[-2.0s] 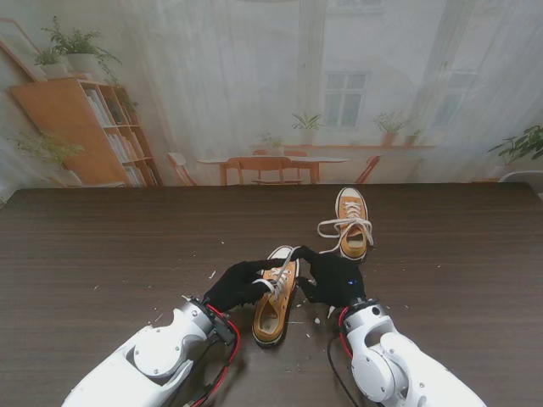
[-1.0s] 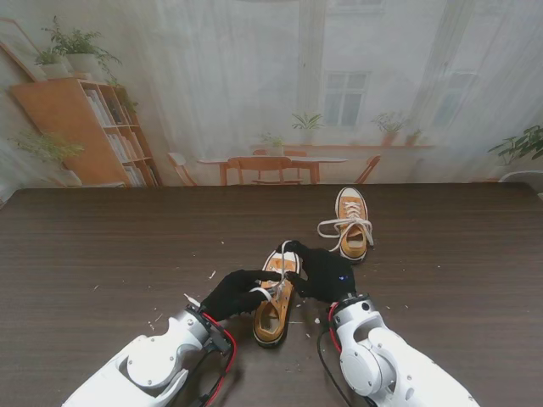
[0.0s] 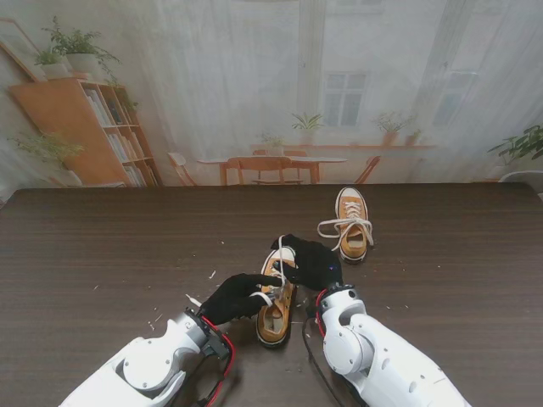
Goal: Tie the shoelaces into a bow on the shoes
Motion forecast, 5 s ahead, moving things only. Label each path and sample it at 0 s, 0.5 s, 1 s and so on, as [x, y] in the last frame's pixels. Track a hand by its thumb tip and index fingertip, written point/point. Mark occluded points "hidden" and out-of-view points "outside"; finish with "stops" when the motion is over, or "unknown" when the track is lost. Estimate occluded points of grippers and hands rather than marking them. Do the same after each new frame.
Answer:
white shoelace: [275, 280] [275, 281] [271, 283] [264, 288] [260, 291] [260, 286] [261, 290] [263, 293] [264, 292] [265, 286] [265, 285]
left robot hand: [273, 297]/[283, 282] [273, 298]/[282, 282] [255, 293]/[267, 278] [230, 303]/[246, 289] [219, 309]/[231, 297] [218, 279]/[215, 270] [211, 306]/[212, 299] [213, 327]/[217, 324] [227, 326]/[237, 328] [237, 302]/[259, 297] [235, 296]/[259, 288]
right robot hand: [275, 265]/[271, 248] [269, 263]/[268, 249] [266, 264]/[268, 254] [268, 266]/[269, 257] [268, 266]/[271, 256] [270, 267]/[273, 256] [276, 268]/[280, 256] [280, 268]/[284, 256] [279, 268]/[283, 256] [279, 268]/[283, 255] [284, 270]/[280, 252]

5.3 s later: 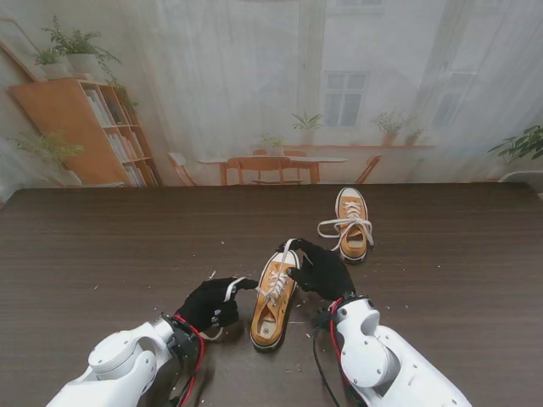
left robot hand: [234, 293]/[258, 284] [234, 291]/[259, 283] [234, 288]/[258, 278] [247, 291]/[268, 271] [258, 290]/[275, 271] [263, 294]/[277, 276] [263, 295]/[281, 278] [263, 297]/[284, 281] [261, 300]/[283, 284] [260, 298]/[279, 282] [249, 289]/[267, 274]
right robot hand: [287, 271]/[278, 249] [293, 270]/[281, 246] [282, 266]/[281, 241] [277, 266]/[274, 242] [274, 271]/[270, 248] [274, 272]/[267, 251] [275, 271]/[264, 250] [277, 270]/[261, 250] [269, 268]/[260, 248] [263, 267]/[258, 248] [264, 269]/[257, 251]

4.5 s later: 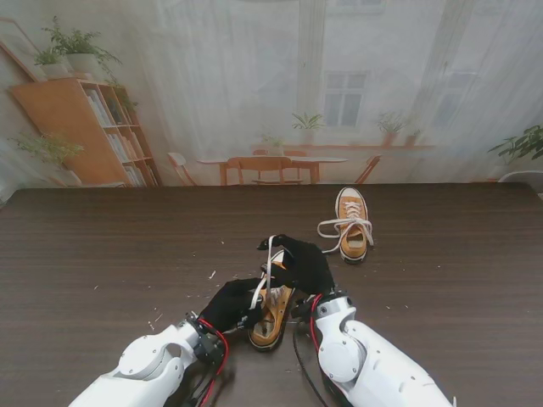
left robot hand: [260, 298]/[279, 282] [249, 289]/[267, 274] [248, 282]/[261, 265] [251, 284]/[261, 261] [259, 285]/[267, 256] [263, 287]/[271, 257] [265, 293]/[272, 263] [266, 298]/[273, 267] stops
right robot hand: [263, 267]/[258, 248] [264, 269]/[257, 251] [265, 275]/[258, 264] [266, 279]/[261, 275] [264, 281]/[264, 272] [263, 284]/[265, 270] [264, 288]/[265, 273] [265, 292]/[266, 275] [265, 296]/[268, 279] stops

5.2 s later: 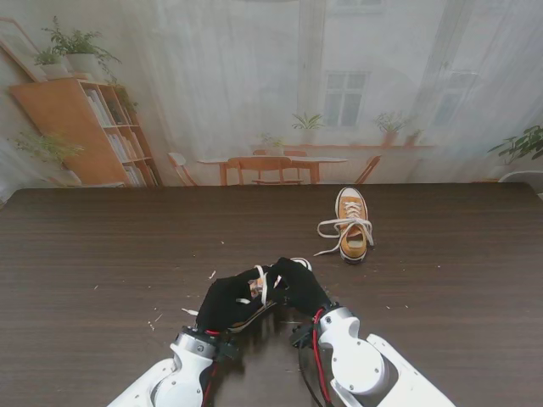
left robot hand: [265, 300]/[271, 269] [264, 300]/[269, 270] [264, 300]/[269, 269] [264, 300]/[270, 269] [264, 302]/[271, 269] [264, 302]/[271, 270] [263, 301]/[269, 272] [263, 300]/[268, 274] [262, 300]/[264, 278] [261, 301]/[258, 284] [258, 301]/[255, 287]

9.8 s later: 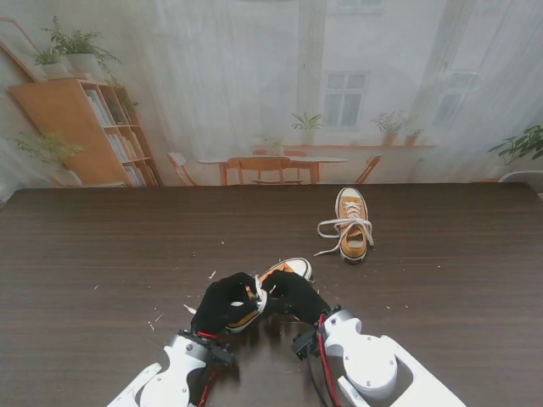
orange canvas sneaker: [266, 295] [266, 295] [265, 295] [263, 296] [260, 297] [258, 302] [256, 309] [256, 307] [252, 299] stops
left robot hand: [257, 304]/[256, 291] [257, 303]/[256, 291] [252, 299]/[251, 288] [244, 294]/[243, 284] [237, 288]/[236, 281] [231, 286]/[230, 278] [227, 284]/[226, 276] [227, 285]/[226, 277] [224, 289]/[224, 282] [222, 290]/[222, 281] [217, 292]/[216, 281]
right robot hand: [265, 304]/[262, 288] [265, 304]/[262, 288] [265, 303]/[264, 289] [266, 301]/[267, 290] [267, 300]/[270, 291] [269, 300]/[273, 291] [269, 298]/[273, 290] [270, 299]/[275, 291] [272, 301]/[277, 293] [276, 302]/[280, 295] [278, 304]/[283, 297]

